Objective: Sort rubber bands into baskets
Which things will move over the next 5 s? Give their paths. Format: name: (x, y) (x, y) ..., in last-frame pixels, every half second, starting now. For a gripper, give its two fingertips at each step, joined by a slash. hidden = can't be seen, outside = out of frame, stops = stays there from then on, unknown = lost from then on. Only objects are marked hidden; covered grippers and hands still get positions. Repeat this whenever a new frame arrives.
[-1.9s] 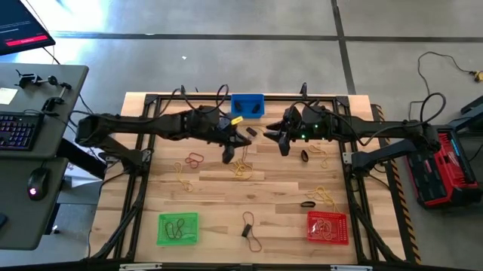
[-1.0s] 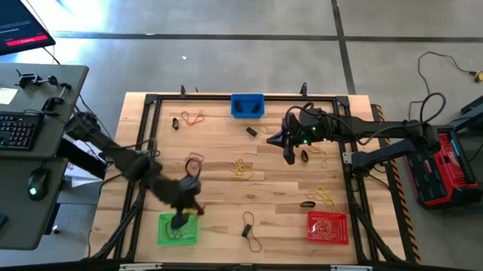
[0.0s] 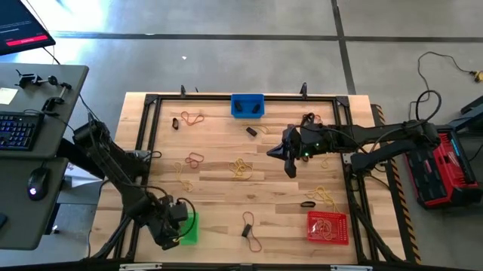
robot's left gripper: (179, 228)/(179, 228) (180, 223)/(180, 223) (181, 223)/(182, 227) (183, 217)/(184, 224) (205, 200)/(205, 201) (217, 164)/(217, 164) (205, 147)/(205, 147) (191, 157)/(191, 158) (183, 168)/(188, 170) (176, 173)/(183, 175) (175, 176)/(181, 177)
robot's right gripper: (268, 154)/(268, 154) (268, 153)/(268, 153) (268, 152)/(268, 152) (268, 153)/(268, 153) (269, 154)/(269, 154) (274, 144)/(274, 144) (275, 133)/(275, 133) (275, 127)/(275, 127) (275, 131)/(275, 131) stops

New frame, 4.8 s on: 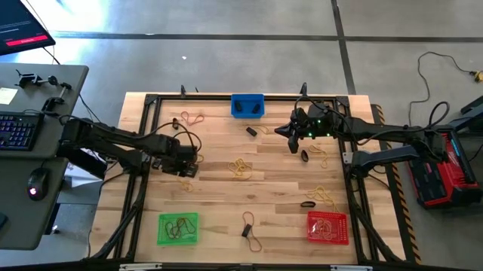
yellow rubber band: (183, 178) (184, 174) (185, 171) hidden (235, 157) (249, 156) (265, 158) (267, 158) (265, 157) (266, 156) (274, 151)
robot's left gripper: (177, 175)/(183, 176) (175, 177)/(179, 178) (192, 170)/(192, 170) (227, 157)/(227, 157) (236, 147)/(236, 147) (253, 147)/(253, 147) (271, 151)/(271, 151) (270, 147)/(270, 147) (270, 147)/(270, 147) (270, 145)/(270, 145) (269, 141)/(269, 143)
robot's right gripper: (275, 131)/(275, 131) (275, 131)/(275, 131) (274, 130)/(274, 130) (272, 129)/(273, 128) (268, 131)/(270, 126) (268, 136)/(269, 130) (267, 144)/(268, 137) (272, 143)/(272, 135) (271, 151)/(271, 141) (272, 143)/(272, 143) (276, 140)/(276, 140)

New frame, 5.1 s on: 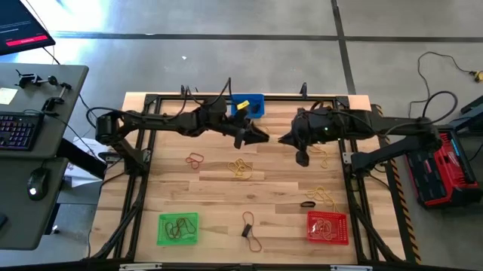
yellow rubber band: (275, 151) (300, 177) (319, 199) hidden hidden hidden hidden (322, 224) stops
robot's left gripper: (269, 137)/(269, 139) (267, 129)/(267, 133) (266, 129)/(266, 134) (266, 130)/(266, 134) (266, 130)/(266, 134) (266, 130)/(266, 134) (266, 127)/(266, 132) (265, 123)/(266, 127) (259, 119)/(259, 121) (255, 116)/(255, 116) (256, 105)/(256, 105)
robot's right gripper: (279, 142)/(279, 142) (298, 171)/(298, 171) (320, 194)/(320, 194) (334, 212)/(334, 212) (337, 227)/(337, 227) (331, 225)/(331, 225) (332, 224)/(332, 222) (334, 231)/(333, 224) (319, 216)/(319, 216) (276, 156)/(276, 156) (281, 125)/(281, 125)

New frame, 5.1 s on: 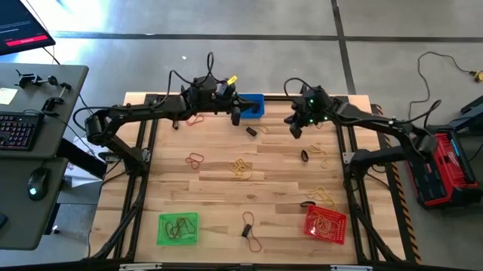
robot's left gripper: (256, 103)/(256, 103) (257, 108)/(257, 108) (256, 111)/(256, 111) (254, 110)/(254, 110) (247, 114)/(247, 114) (230, 113)/(230, 113) (226, 115)/(226, 115) stops
robot's right gripper: (284, 122)/(284, 122) (303, 117)/(307, 115) (307, 122)/(312, 119) (307, 119)/(307, 119) (292, 117)/(292, 117) (264, 103)/(264, 103) (251, 104)/(251, 104) (252, 107)/(252, 107) (249, 109)/(250, 109) (247, 110)/(252, 109) (242, 100)/(246, 98)

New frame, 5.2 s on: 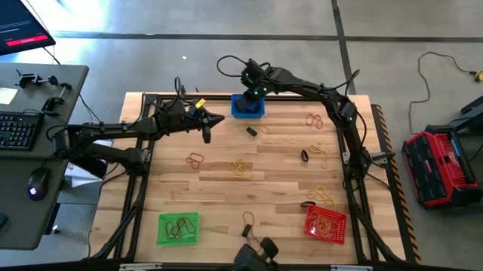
robot's left gripper: (225, 117)/(225, 117) (215, 124)/(215, 124) (212, 132)/(212, 132) (212, 131)/(212, 131) stops
robot's right gripper: (246, 101)/(246, 101) (240, 139)/(240, 139) (245, 172)/(248, 166) (250, 169)/(252, 165) (252, 167)/(252, 167) (250, 167)/(250, 167) (260, 174)/(260, 174) (292, 191)/(292, 191) (328, 213)/(328, 213) (333, 219)/(333, 219) (338, 226)/(338, 226)

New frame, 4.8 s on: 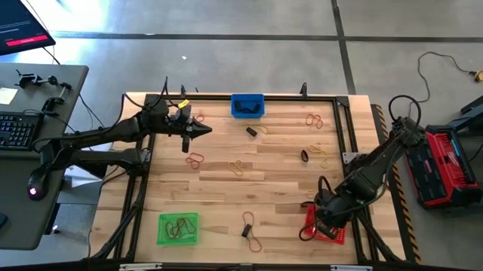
robot's right gripper: (337, 226)/(337, 226) (337, 223)/(337, 223) (326, 221)/(326, 221) (334, 226)/(334, 226) (331, 225)/(331, 225) (329, 224)/(329, 224) (326, 224)/(326, 224) (324, 222)/(324, 222) (322, 222)/(322, 222) (324, 226)/(326, 224) (322, 229)/(326, 226)

